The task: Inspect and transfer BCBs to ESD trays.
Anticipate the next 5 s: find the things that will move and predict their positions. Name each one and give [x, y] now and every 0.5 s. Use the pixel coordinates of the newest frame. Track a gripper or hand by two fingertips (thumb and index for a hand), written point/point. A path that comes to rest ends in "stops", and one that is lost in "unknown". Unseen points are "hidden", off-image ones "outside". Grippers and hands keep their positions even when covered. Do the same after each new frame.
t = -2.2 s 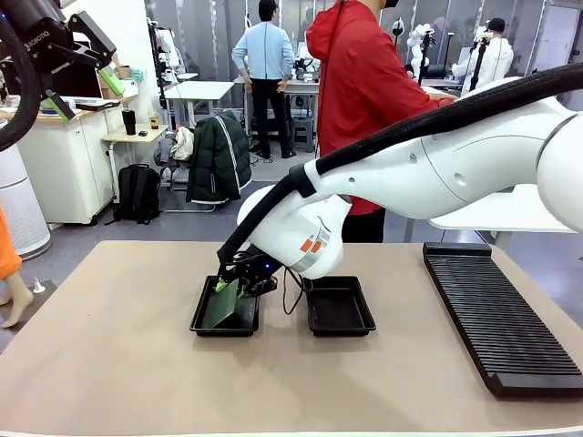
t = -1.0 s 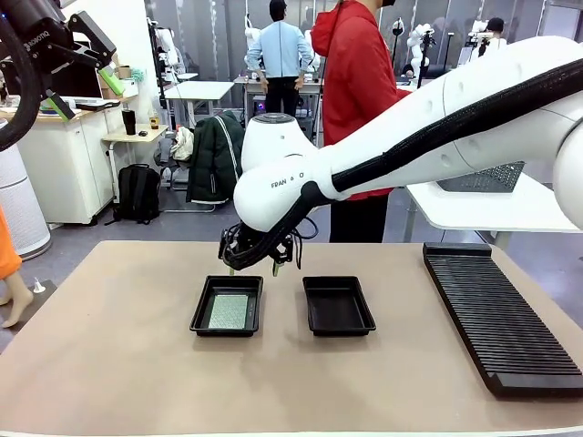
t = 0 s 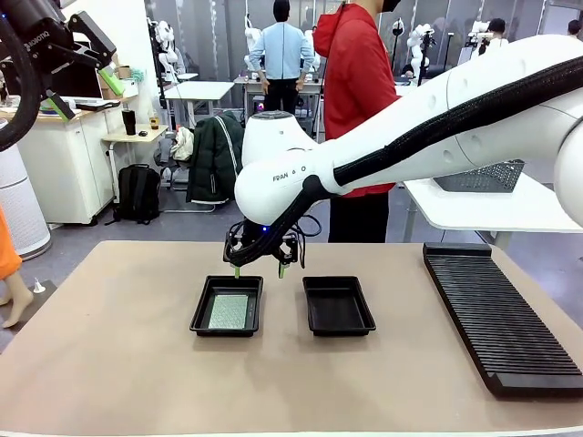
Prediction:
robot's left gripper: [120, 95]/[75, 118] [120, 95]/[75, 118] [120, 95]/[75, 118] [134, 132]/[90, 151] [161, 171]/[119, 185] [183, 205]/[142, 214] [201, 227]/[160, 232] [209, 255]/[170, 255] [213, 275]/[175, 274] [217, 296]/[180, 295] [218, 304]/[183, 303]
robot's right gripper: [278, 276]/[238, 275] [278, 276]/[238, 275] [278, 276]/[238, 275] [288, 273]/[248, 265] [298, 269]/[261, 252] [306, 265]/[274, 240] [318, 261]/[290, 232] [327, 260]/[301, 230] stops

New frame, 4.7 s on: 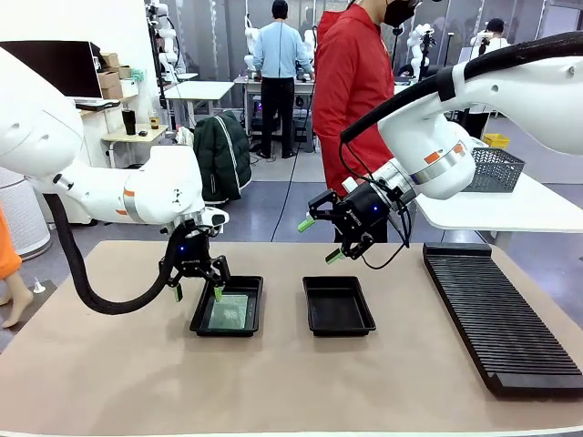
green circuit board: [229, 311] [229, 311] [228, 311] [228, 311] [227, 311] [224, 312] [221, 312] [220, 312] [216, 306] [187, 307] [151, 309]
black plastic tray: [228, 305] [228, 305] [227, 305] [227, 305] [225, 305] [222, 306] [219, 307] [219, 307] [214, 301] [184, 301] [148, 302]
robot's left gripper: [218, 301]/[182, 300] [219, 304]/[183, 303] [218, 305]/[184, 304] [212, 307]/[189, 307] [203, 307]/[192, 307] [199, 307]/[198, 307] [198, 307]/[197, 307] [198, 307]/[197, 307] [195, 300]/[194, 300] [183, 295]/[182, 295] [140, 293]/[139, 294]

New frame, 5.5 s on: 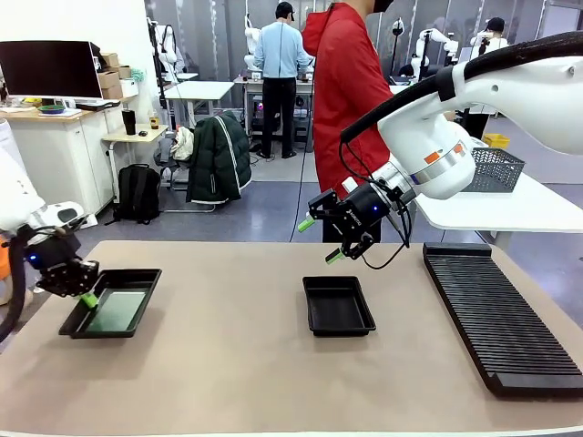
green circuit board: [116, 311] [95, 321] [91, 326] stops
black plastic tray: [112, 303] [91, 313] [87, 318] stops
hand on the left: outside outside outside outside outside outside outside outside outside [354, 188]/[349, 197] [300, 223]/[295, 229]
robot's left gripper: [93, 305]/[91, 306] [69, 314]/[68, 314] [66, 320]/[65, 320] [67, 319]/[65, 319] [74, 316]/[53, 320] [68, 298]/[30, 302] [55, 268]/[13, 269] [45, 243]/[0, 243] [44, 237]/outside stops

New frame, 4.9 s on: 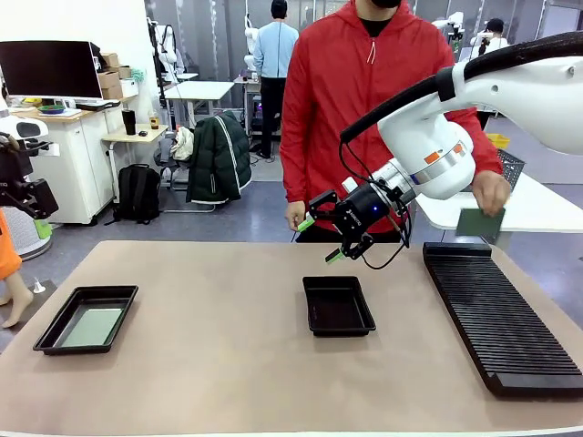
green circuit board: [480, 222] [484, 274] [483, 280] stops
hand on the left: [302, 224]/[296, 230] [293, 219]/[292, 225] [293, 221]/[293, 227] [290, 220]/[289, 226] [300, 225]/[298, 230] [314, 231]/[311, 236] [329, 237]/[324, 242] [350, 230]/[345, 235] [375, 218]/[371, 223] [387, 215]/[382, 220] [390, 219]/[385, 224]
hand on the right: [481, 208]/[487, 215] [485, 259]/[490, 266] [485, 269]/[490, 276] [487, 272]/[493, 280] outside outside outside outside outside outside outside
robot's right gripper: [325, 260]/[300, 231] [325, 260]/[300, 231] [325, 260]/[300, 231] [325, 260]/[300, 231] [325, 260]/[300, 231] [325, 260]/[300, 231] [359, 233]/[334, 206] [438, 171]/[420, 153] [502, 142]/[502, 140] [542, 140]/[562, 149] [556, 143]/outside

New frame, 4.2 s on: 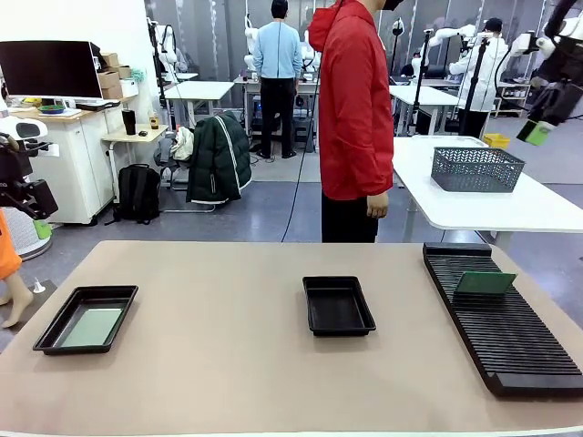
hand on the left: [385, 213]/[381, 218] [388, 217]/[383, 222] [391, 220]/[386, 226] [394, 223]/[390, 229] [396, 215]/[391, 221] [394, 209]/[389, 214] [389, 206]/[384, 211] [388, 206]/[382, 211] [386, 206]/[381, 211] [383, 207]/[379, 212] [381, 208]/[376, 213]
robot's right gripper: [522, 141]/[532, 144] [551, 140]/[575, 153] [557, 146]/outside [556, 147]/outside [556, 147]/outside [538, 163]/[562, 184] [522, 192]/[543, 215] [502, 232]/[523, 256] [495, 248]/[513, 274] [486, 266]/[504, 292] [484, 271]/[500, 297]

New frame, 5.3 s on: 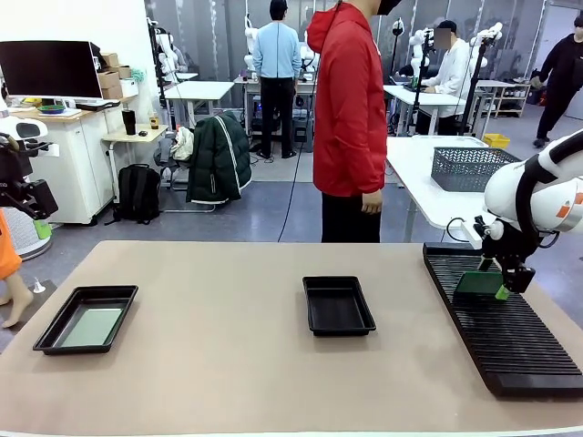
green circuit board: [486, 283] [486, 283] [486, 283] [486, 283] [486, 283] [485, 283] [484, 283] [484, 279] [491, 257] [516, 198] [545, 163]
hand on the left: [380, 208]/[375, 214] [380, 208]/[375, 213] [382, 206]/[377, 212] [380, 206]/[376, 212] [378, 208]/[374, 213] [382, 210]/[377, 216] [386, 218]/[380, 223] [389, 222]/[383, 228] [390, 222]/[384, 228] [385, 222]/[380, 228] [387, 218]/[381, 223]
robot's right gripper: [483, 272]/[499, 298] [483, 271]/[499, 297] [482, 273]/[496, 295] [482, 275]/[493, 294] [484, 279]/[492, 292] [486, 282]/[491, 290] [488, 284]/[490, 287] [490, 284]/[490, 285] [493, 264]/[494, 265] [524, 199]/[524, 199] [555, 163]/[556, 163]

